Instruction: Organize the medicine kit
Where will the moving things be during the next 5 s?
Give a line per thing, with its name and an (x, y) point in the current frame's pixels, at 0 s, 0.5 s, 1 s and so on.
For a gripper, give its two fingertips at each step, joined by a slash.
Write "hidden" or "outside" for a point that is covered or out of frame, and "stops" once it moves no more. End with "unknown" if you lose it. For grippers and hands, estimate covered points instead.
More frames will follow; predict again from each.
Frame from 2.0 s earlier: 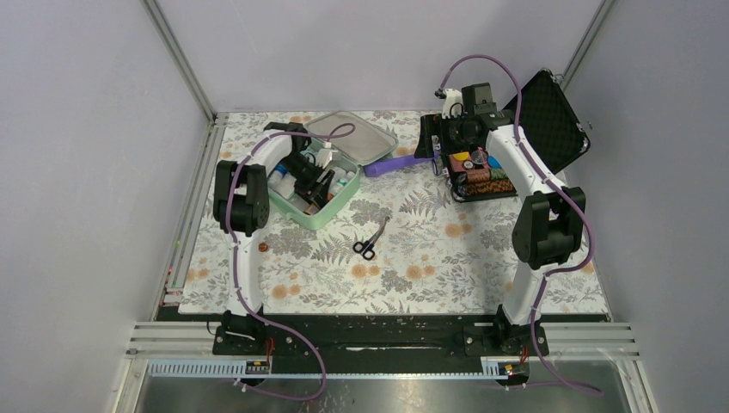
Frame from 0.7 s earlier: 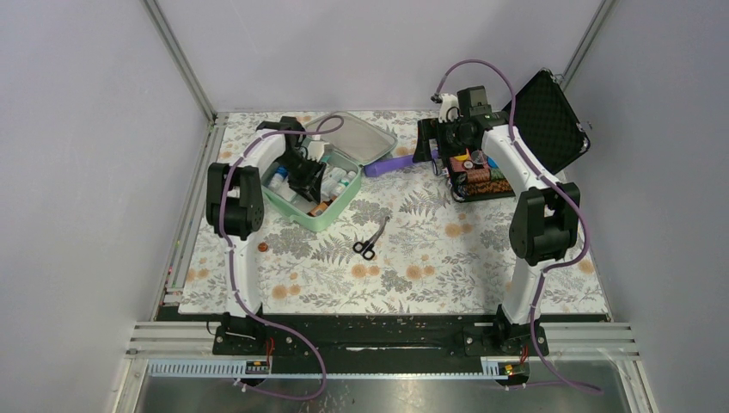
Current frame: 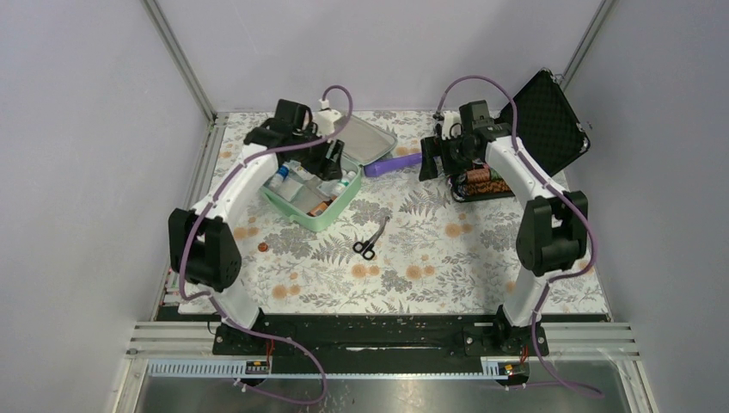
robot's left gripper: (328, 166)/(342, 175) (380, 205)/(390, 218) (372, 226)/(384, 238) (380, 222)/(389, 231) (377, 226)/(384, 233) (381, 232)/(382, 233) (372, 229)/(379, 235) (352, 206)/(361, 214) (310, 193)/(324, 194) (289, 187)/(304, 184) (284, 186)/(299, 182)
robot's right gripper: (420, 179)/(444, 173) (443, 180)/(471, 172) (434, 197)/(457, 197) (436, 195)/(460, 196) (435, 195)/(459, 197) (434, 193)/(457, 195) (422, 206)/(439, 198) (410, 219)/(410, 206) (389, 231)/(385, 218) (381, 235)/(377, 224) (379, 240)/(377, 232)

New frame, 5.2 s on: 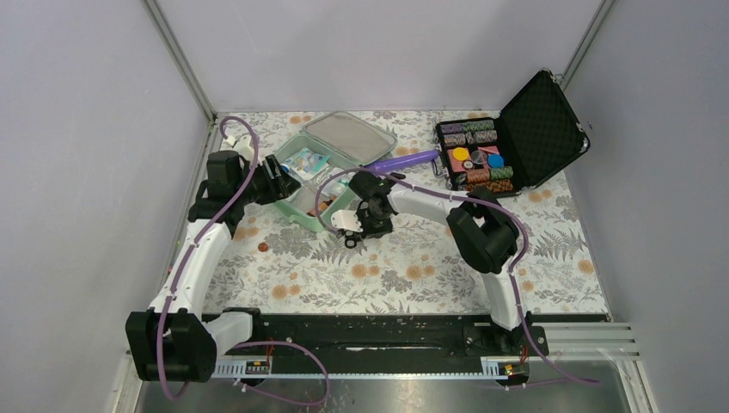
black-handled scissors: (366, 236) hidden (366, 240) (366, 240) (366, 240) hidden hidden (364, 234) (348, 207) (323, 173) (316, 160)
robot's left gripper: (284, 187)/(299, 183) (310, 204)/(323, 204) (335, 225)/(348, 228) (344, 224)/(356, 228) (350, 224)/(361, 232) (347, 237)/(357, 242) (352, 244)/(355, 246) (346, 233)/(346, 233) (326, 209)/(327, 210) (307, 185)/(307, 185) (299, 171)/(300, 171)
robot's right gripper: (378, 236)/(378, 235) (381, 242)/(380, 241) (379, 242)/(379, 241) (379, 242)/(379, 241) (379, 242)/(379, 241) (379, 242)/(379, 241) (380, 242)/(380, 241) (401, 227)/(403, 208) (379, 162)/(397, 154) (368, 148)/(385, 157) (364, 139)/(379, 152)

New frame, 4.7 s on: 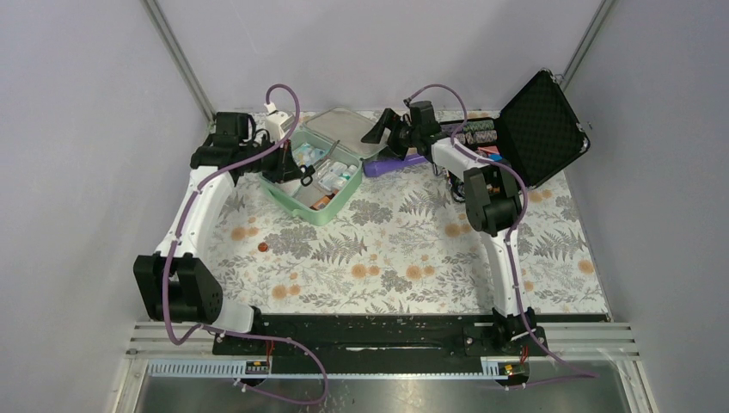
mint green medicine case: (326, 167) (323, 163) (314, 159) (309, 161) (309, 165) stops
black-handled scissors: (318, 163) (315, 158) (311, 137) (301, 106) (296, 89) (309, 100) (318, 112) (324, 139) (327, 149) stops
robot's left gripper: (302, 173)/(303, 174) (299, 167)/(300, 168) (298, 154)/(299, 154) (289, 124)/(290, 125) (295, 113)/(295, 113) (313, 111)/(314, 110) (321, 115)/(322, 114) (323, 132)/(330, 126) (301, 100)/(321, 91) (270, 167)/(290, 185) (262, 231)/(272, 247)
robot's right gripper: (363, 140)/(380, 152) (365, 133)/(373, 138) (363, 136)/(363, 136) (354, 162)/(354, 162) (354, 168)/(354, 168) stops

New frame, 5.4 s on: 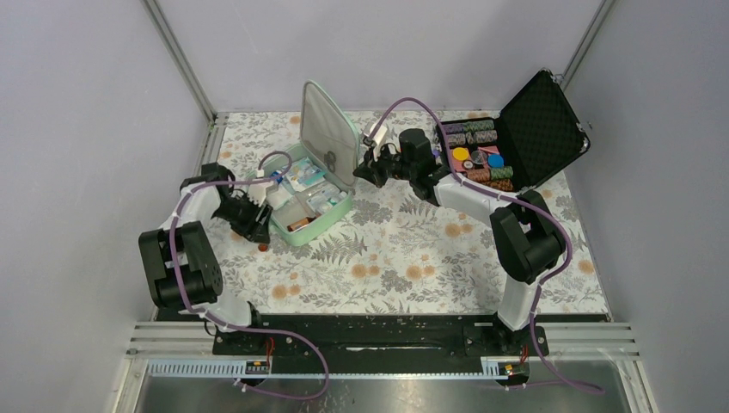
small round red tin: (263, 246) (263, 246) hidden hidden hidden hidden hidden (322, 130) (320, 116) hidden hidden
robot's left gripper: (260, 234)/(269, 241) (260, 233)/(269, 242) (259, 233)/(270, 246) (259, 238)/(267, 248) (259, 242)/(264, 249) (261, 245)/(265, 250) (282, 211)/(286, 215) (319, 127)/(324, 130) (317, 114)/(323, 115) (308, 125)/(322, 127) (281, 154)/(300, 160)

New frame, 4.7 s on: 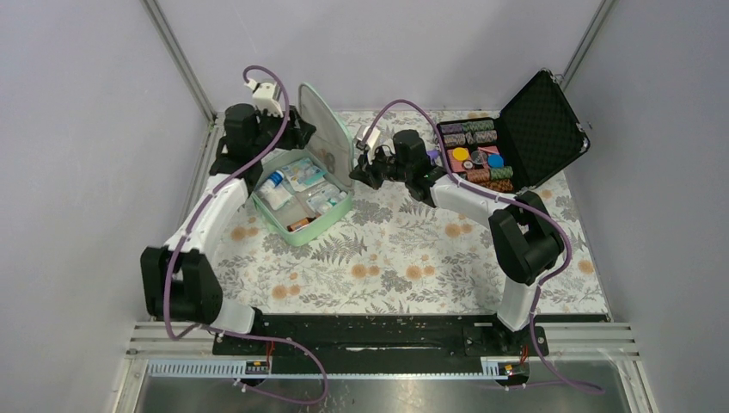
mint green medicine case: (305, 168) (302, 173) (298, 187) (297, 192) (297, 192) (312, 203) (316, 205) (320, 206) (331, 211) (343, 220) (347, 224)
robot's left gripper: (298, 125)/(314, 127) (269, 178)/(291, 182) (213, 199)/(244, 196) (238, 185)/(262, 177) (253, 164)/(271, 158) (266, 191)/(281, 187) (264, 190)/(282, 187) (277, 196)/(291, 194) (302, 196)/(314, 198) (292, 174)/(309, 188) (317, 213)/(317, 241)
robot's right gripper: (351, 175)/(351, 174) (339, 168)/(345, 158) (320, 197)/(324, 180) (356, 200)/(364, 185) (375, 211)/(385, 196) (374, 204)/(383, 189) (370, 194)/(378, 180) (367, 198)/(374, 186) (392, 225)/(397, 212) (423, 219)/(422, 200) (413, 221)/(405, 202)

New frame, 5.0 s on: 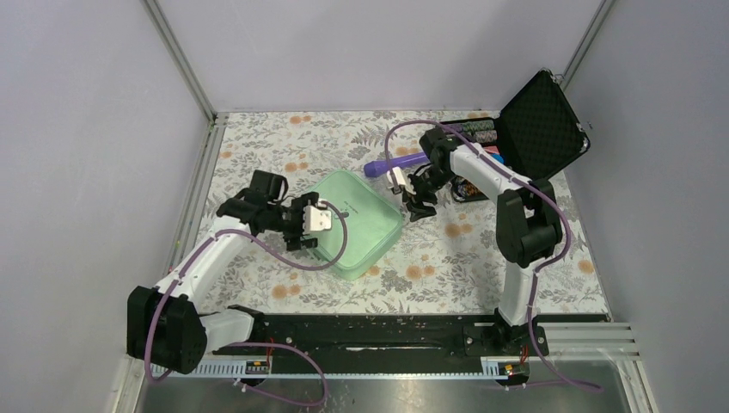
mint green medicine case: (347, 224) (347, 224) (343, 225) (340, 225) (336, 225) (336, 225) (337, 225) (339, 225) (343, 219) (329, 214) (322, 216)
robot's left gripper: (319, 215)/(318, 243) (322, 216)/(321, 244) (320, 218)/(312, 246) (314, 231)/(301, 258) (311, 231)/(298, 258) (315, 225)/(303, 252) (322, 225)/(309, 252) (323, 225)/(311, 252) (330, 223)/(322, 249) (333, 212)/(328, 245) (350, 214)/(347, 246)
robot's right gripper: (411, 221)/(403, 203) (404, 224)/(399, 212) (396, 235)/(398, 224) (388, 239)/(393, 228) (389, 227)/(391, 211) (390, 229)/(388, 213) (390, 232)/(390, 222) (392, 227)/(392, 226) (400, 218)/(400, 217) (375, 186)/(375, 186) (369, 182)/(369, 182)

